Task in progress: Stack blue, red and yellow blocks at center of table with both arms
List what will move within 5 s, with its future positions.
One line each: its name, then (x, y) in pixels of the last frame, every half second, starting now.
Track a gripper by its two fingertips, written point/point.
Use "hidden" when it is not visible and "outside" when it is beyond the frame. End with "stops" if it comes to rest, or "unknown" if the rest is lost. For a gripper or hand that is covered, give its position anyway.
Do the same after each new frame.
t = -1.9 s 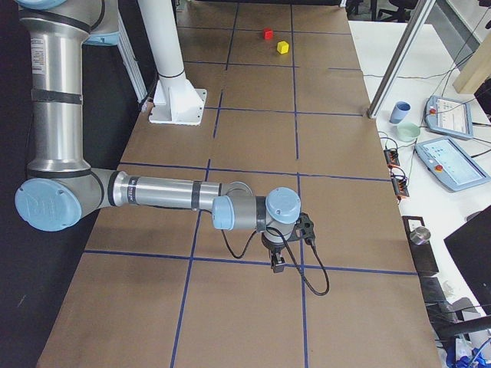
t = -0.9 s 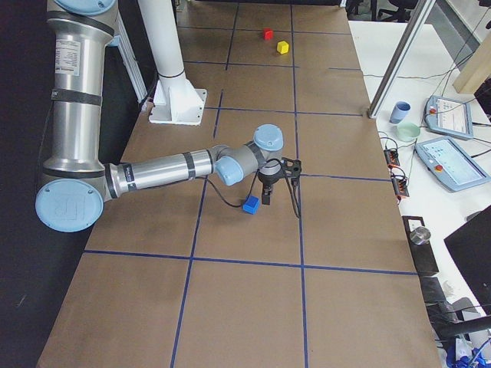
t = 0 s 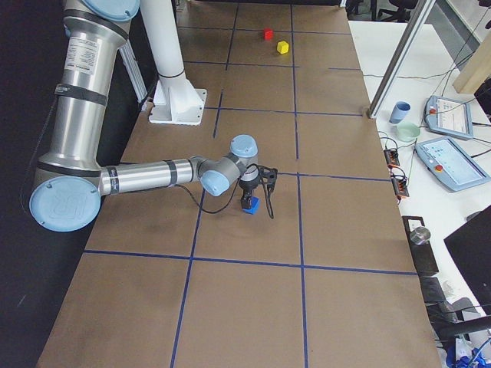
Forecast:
blue block: (251, 205) (252, 202) (253, 200) (256, 189) (267, 153) (269, 135) (270, 119) (271, 106) stops
robot's right gripper: (254, 189)/(249, 208) (252, 193)/(247, 211) (251, 197)/(248, 212) (256, 187)/(254, 198) (266, 150)/(266, 160) (272, 117)/(273, 125) (271, 104)/(272, 111) (270, 103)/(270, 110) (268, 105)/(268, 112) (270, 98)/(271, 110) (287, 93)/(288, 106)

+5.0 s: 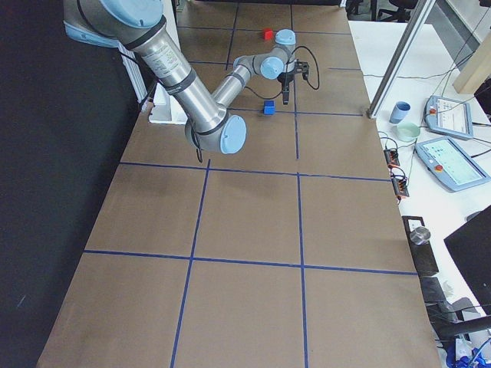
robot's left gripper: outside outside outside outside/(278, 3) (281, 7)/(279, 14) (279, 17)/(278, 24) (274, 22)/(277, 27) (269, 27)/(273, 33) (267, 28)/(271, 34) (267, 31)/(270, 36) (271, 32)/(273, 36)
robot's right gripper: (285, 92)/(286, 105) (307, 114)/(311, 129) (309, 160)/(319, 179) (269, 217)/(280, 241) (252, 233)/(260, 259) stops

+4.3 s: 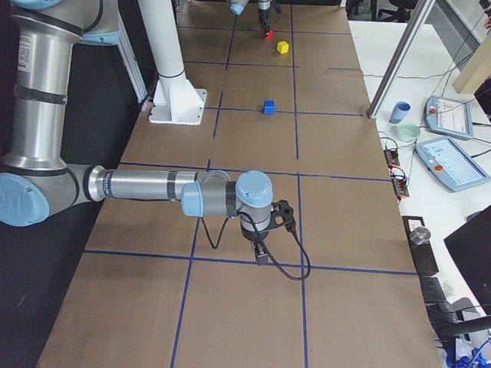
red block: (268, 34) (271, 34) (274, 34) (275, 48) (277, 62) (277, 76) (272, 92) (268, 98) stops
robot's left gripper: (267, 29)/(270, 36) (268, 32)/(271, 36) (274, 33)/(275, 36) (277, 42)/(278, 45) (280, 57)/(280, 61) (280, 76)/(280, 82) (275, 90)/(274, 97) (269, 94)/(269, 101) stops

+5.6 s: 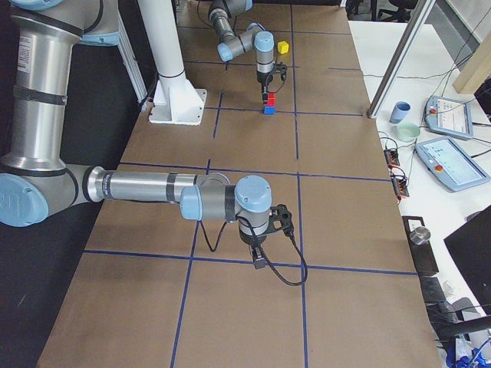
robot's left gripper: (270, 95)/(270, 102) (271, 95)/(271, 103) (274, 89)/(274, 100) (284, 65)/(283, 74) (295, 41)/(288, 49) (295, 29)/(285, 34) (296, 34)/(284, 37) (294, 37)/(284, 41) (291, 42)/(280, 46) (289, 45)/(279, 49) (289, 49)/(283, 51)

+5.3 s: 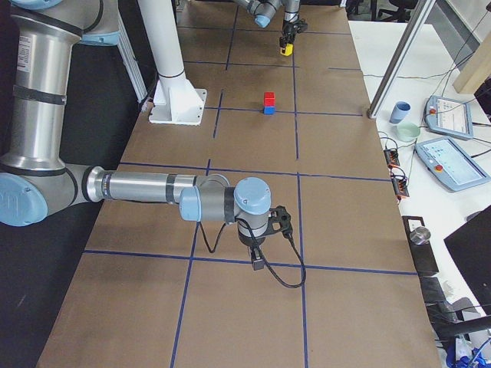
yellow block: (286, 49) (280, 61) (273, 73) (269, 82) (270, 85) (270, 88) stops
robot's left gripper: (292, 49)/(287, 52) (284, 61)/(284, 64) (277, 70)/(278, 75) (273, 82)/(274, 88) (275, 86)/(276, 93) (275, 87)/(275, 94) (275, 87)/(275, 94) (275, 88)/(275, 94) (275, 87)/(275, 95) (276, 81)/(276, 91) (281, 58)/(279, 68)

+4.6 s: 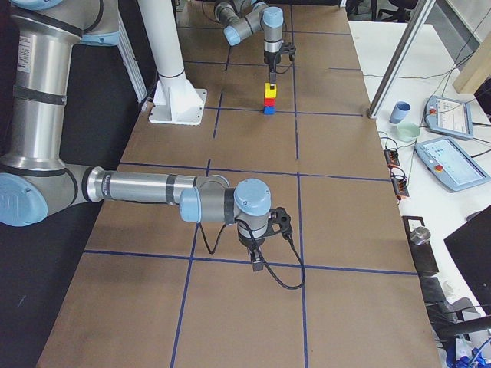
robot's left gripper: (277, 77)/(277, 87) (283, 51)/(281, 60) (296, 17)/(291, 25) outside/(283, 1) outside/(270, 0) stops

